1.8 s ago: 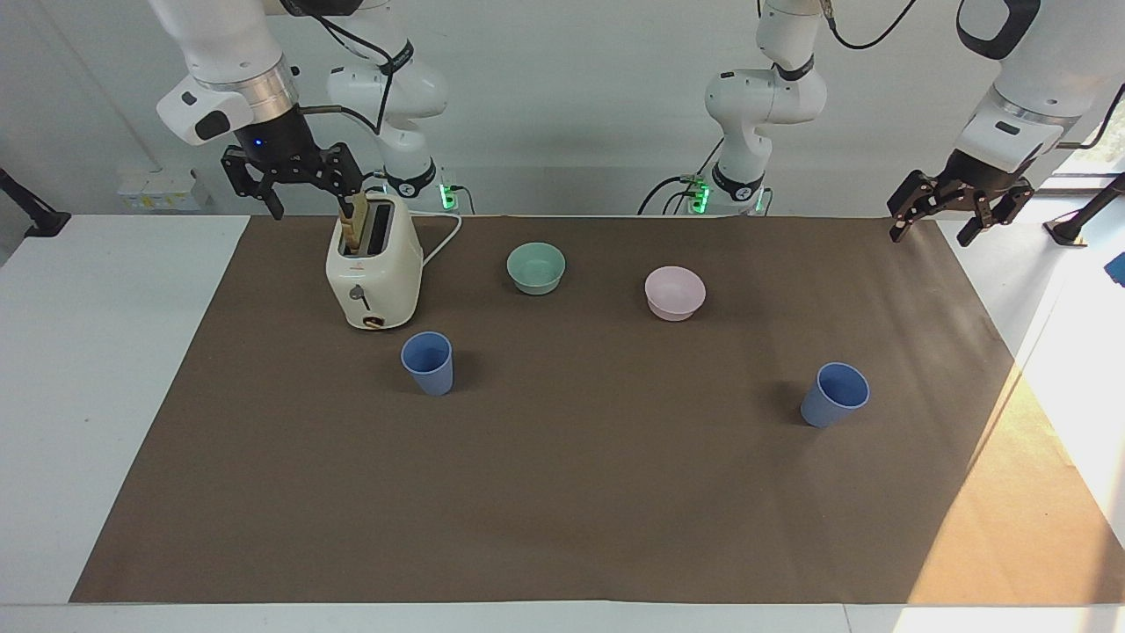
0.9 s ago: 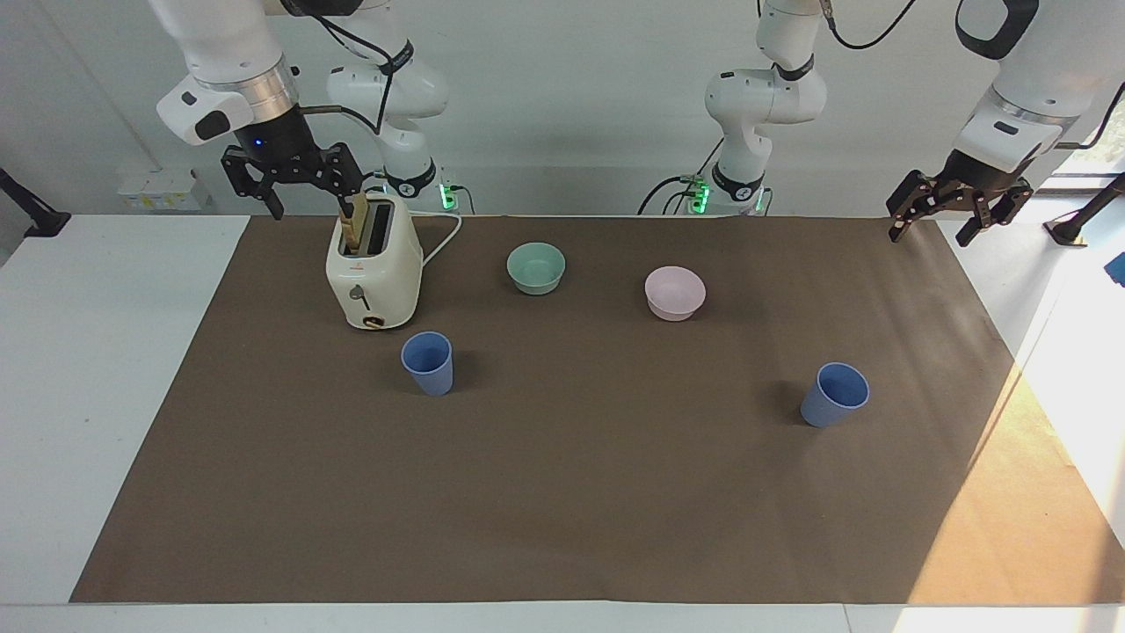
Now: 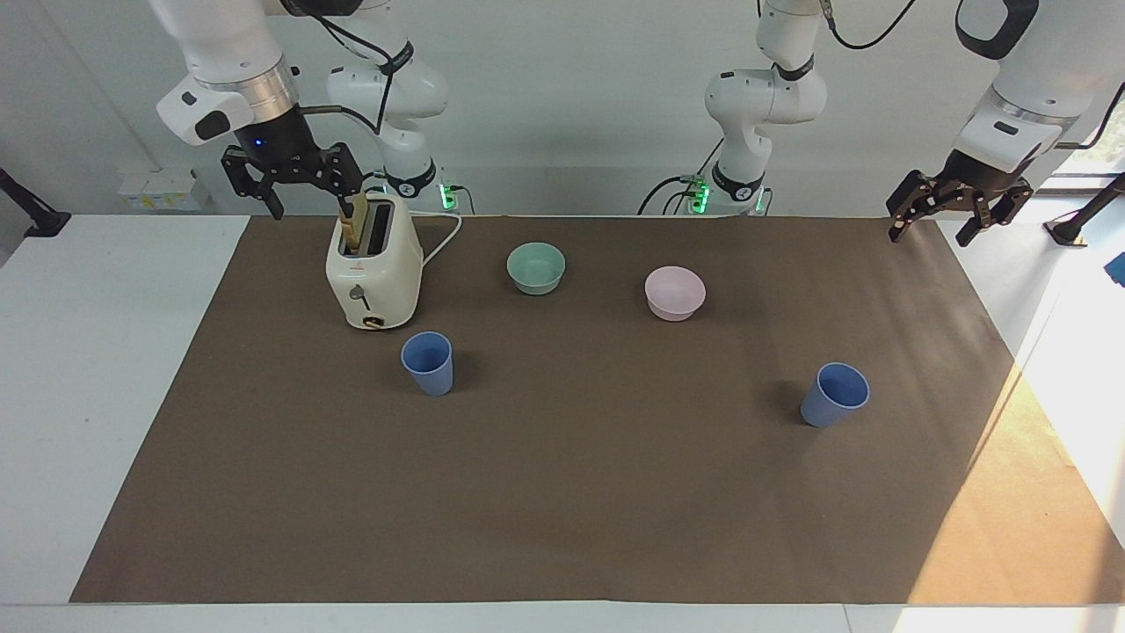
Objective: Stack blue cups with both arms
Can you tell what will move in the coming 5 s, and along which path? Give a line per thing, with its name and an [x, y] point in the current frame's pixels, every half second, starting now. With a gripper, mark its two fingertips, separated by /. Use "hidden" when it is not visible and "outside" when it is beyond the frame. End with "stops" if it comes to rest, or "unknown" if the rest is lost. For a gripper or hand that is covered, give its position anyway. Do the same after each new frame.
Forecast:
right gripper: [893, 241]/[963, 246] [893, 241]/[963, 246] [893, 241]/[963, 246] [893, 241]/[963, 246] [893, 241]/[963, 246] [893, 241]/[963, 246] [892, 241]/[961, 246] [886, 266]/[954, 272] [872, 314]/[938, 318] [846, 360]/[907, 364] [844, 367]/[902, 370]

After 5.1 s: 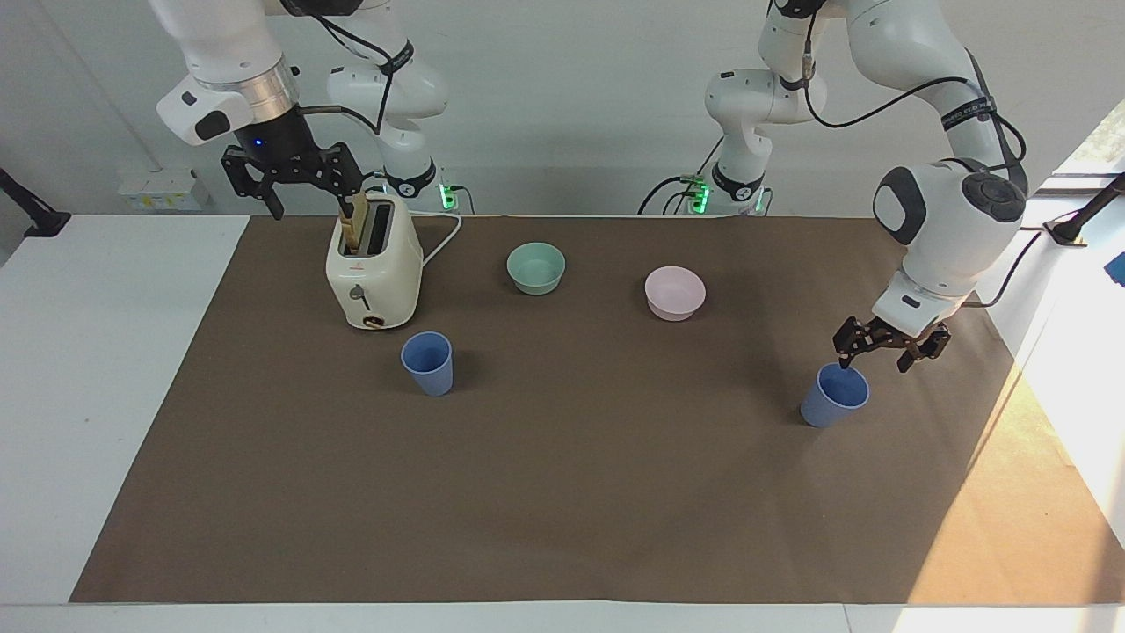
blue cup: [835, 394] [835, 394] [805, 397] [718, 389] [619, 368] [595, 362] stops
left gripper: [279, 218]/[350, 216] [279, 218]/[350, 216] [279, 218]/[350, 216] [279, 218]/[350, 216] [279, 218]/[350, 216] [279, 218]/[350, 216] [279, 218]/[350, 216] [281, 233]/[351, 231] [303, 288]/[365, 289] [335, 327]/[393, 325] [355, 347]/[412, 342]
right gripper: [844, 368]/[902, 371] [853, 387]/[876, 390] [825, 392]/[836, 396] [738, 383]/[747, 387] [638, 365]/[647, 369] [599, 359]/[628, 364] [673, 354]/[725, 356] [737, 349]/[796, 350] [857, 315]/[923, 316] [883, 284]/[950, 287] [874, 271]/[939, 274]

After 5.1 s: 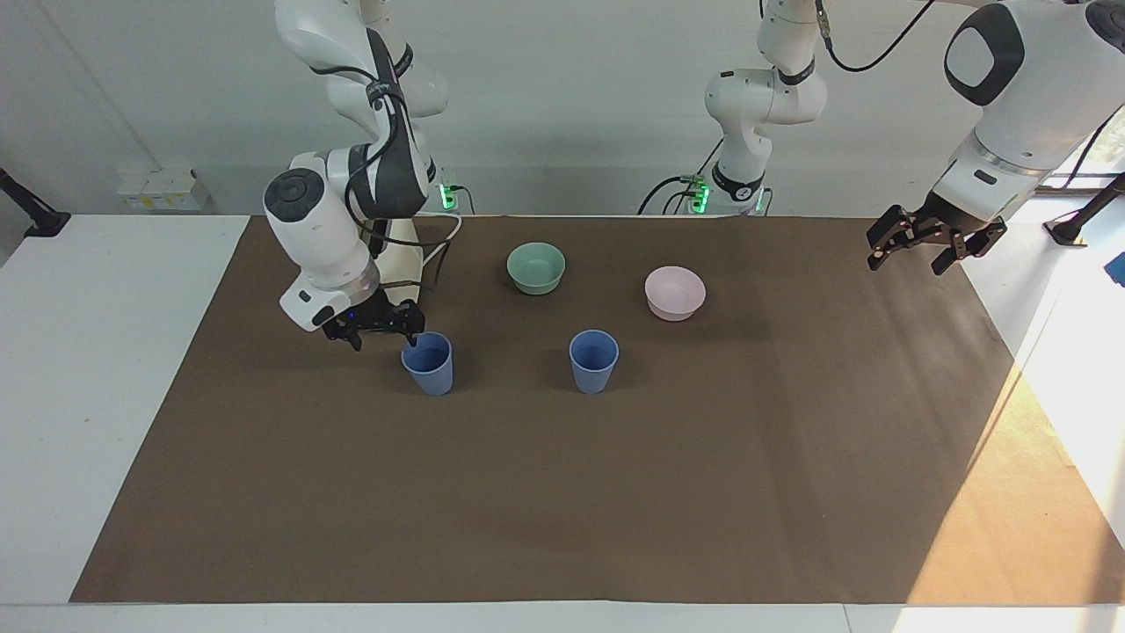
blue cup: [427, 362] [427, 362] [429, 362] [432, 362] [431, 353] [477, 336] [574, 320] [595, 327] [597, 338] [594, 343] [594, 355]
left gripper: [359, 350]/[415, 345] [373, 364]/[421, 357] [395, 367]/[417, 362] [407, 366]/[417, 362] [404, 355]/[413, 352] [448, 338]/[457, 334] [545, 320]/[554, 314] [569, 325]/[578, 322] [573, 336]/[581, 333] [570, 341]/[582, 336] [549, 342]/[588, 339]
right gripper: [872, 269]/[937, 273] [875, 256]/[938, 261] [881, 251]/[944, 255] [886, 251]/[951, 255] [889, 246]/[956, 248] stops

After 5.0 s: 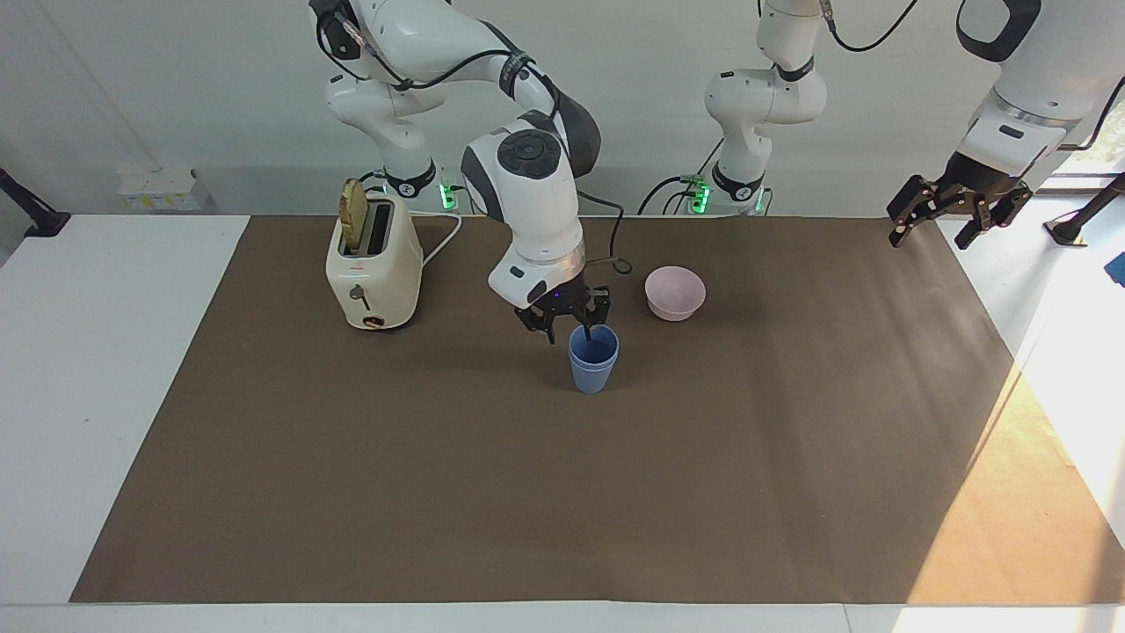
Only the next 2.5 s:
left gripper: [552, 343]/[589, 339] [516, 337]/[575, 334] [405, 281]/[473, 278] [295, 253]/[368, 248] [268, 256]/[342, 251] [270, 263]/[343, 256]

